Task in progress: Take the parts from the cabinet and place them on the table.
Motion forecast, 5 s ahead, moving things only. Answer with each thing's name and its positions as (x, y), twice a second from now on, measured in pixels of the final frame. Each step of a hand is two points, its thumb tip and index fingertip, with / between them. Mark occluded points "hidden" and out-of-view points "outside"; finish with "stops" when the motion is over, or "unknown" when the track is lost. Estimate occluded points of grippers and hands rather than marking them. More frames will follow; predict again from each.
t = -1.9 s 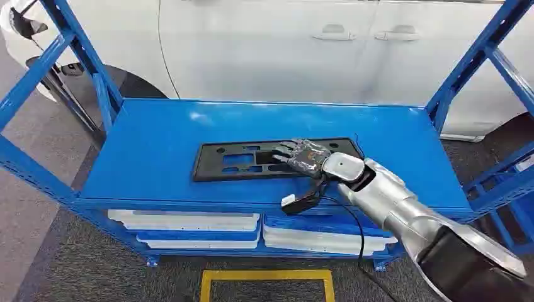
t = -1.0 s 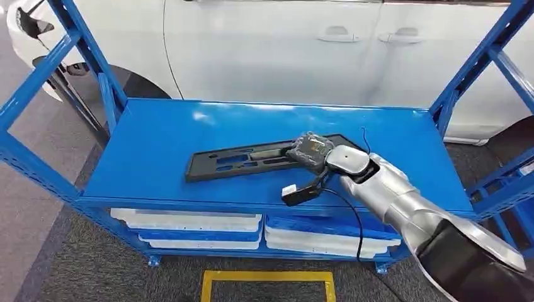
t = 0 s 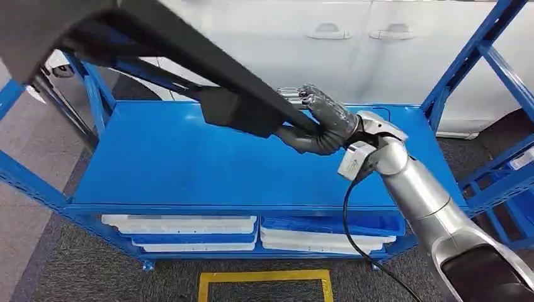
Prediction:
black plastic license plate bracket: (188, 65) (275, 93) (292, 109) (282, 113) (282, 114) (281, 114) (283, 112) stops
right robot hand: (276, 131)/(275, 100) (307, 179)/(314, 143) (309, 199)/(321, 163) (302, 199)/(316, 166) (301, 200)/(314, 168) (298, 200)/(312, 168) (300, 198)/(314, 167) stops

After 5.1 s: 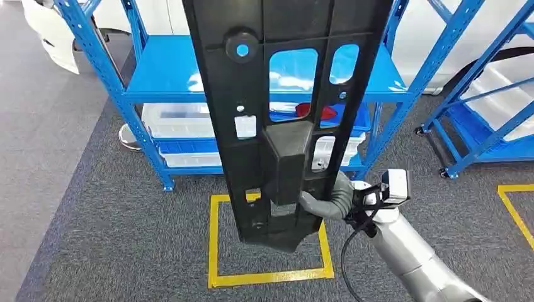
black plastic license plate bracket: (285, 109) (276, 108) (278, 108) (282, 109) (282, 114) (276, 123) (290, 128) (297, 128) (304, 131) (308, 130) (312, 124)
right robot hand: (300, 197)/(315, 165) (299, 195)/(312, 164) (298, 195)/(312, 163) (299, 195)/(313, 163) (300, 200)/(314, 168) (298, 209)/(310, 176) (304, 218)/(317, 185) (306, 222)/(320, 189) (310, 225)/(325, 193) (313, 226)/(328, 193) (315, 220)/(330, 187)

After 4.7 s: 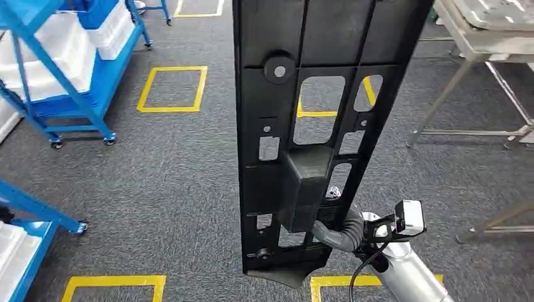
black plastic license plate bracket: (310, 130) (313, 120) (317, 110) (314, 113) (301, 136) (290, 162) (289, 135) (287, 109) (283, 91) (279, 75) (275, 58)
right robot hand: (314, 226)/(329, 194) (316, 216)/(332, 183) (319, 206)/(335, 173) (317, 207)/(333, 174) (308, 225)/(323, 192) (301, 243)/(316, 211) (302, 216)/(317, 186) (304, 188)/(319, 162) (306, 165)/(319, 141) (304, 142)/(316, 119) (300, 118)/(312, 98)

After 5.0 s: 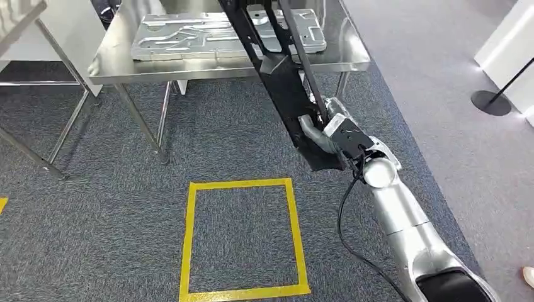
black plastic license plate bracket: (275, 58) (266, 58) (258, 60) (249, 61) (239, 63) (231, 72) (245, 82) (268, 93) (271, 96) (271, 96) (271, 90)
right robot hand: (300, 118)/(312, 98) (296, 117)/(306, 96) (297, 112)/(300, 91) (295, 106)/(292, 84) (291, 97)/(286, 75) (289, 81)/(278, 61) (286, 73)/(273, 54) (293, 74)/(282, 57) (296, 79)/(284, 62) (295, 79)/(284, 62) (296, 74)/(286, 56)

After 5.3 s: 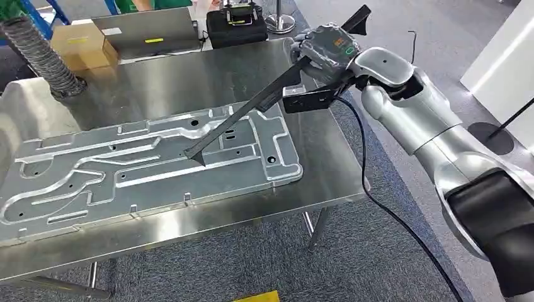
black plastic license plate bracket: (275, 86) (268, 88) (268, 87) (267, 105) (259, 133) (278, 131) (280, 130) (280, 127) (267, 114) (266, 98) (240, 78)
right robot hand: (302, 72)/(292, 53) (294, 72)/(283, 53) (295, 71)/(284, 52) (296, 74)/(278, 42) (288, 77)/(259, 26) (288, 77)/(260, 29) (297, 77)/(272, 32) (308, 80)/(286, 38) (297, 82)/(276, 42) (314, 83)/(295, 44) (315, 88)/(298, 55)

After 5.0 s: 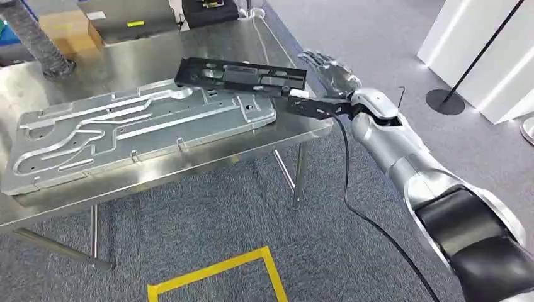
black plastic license plate bracket: (240, 78) (236, 62) (225, 48) (223, 41) (229, 36) (252, 34) (260, 31) (275, 28) (275, 20) (278, 8) (280, 8)
right robot hand: (315, 88)/(298, 55) (321, 90)/(308, 54) (322, 95)/(307, 63) (332, 132)/(320, 103) (336, 213)/(331, 189) outside outside outside outside outside outside

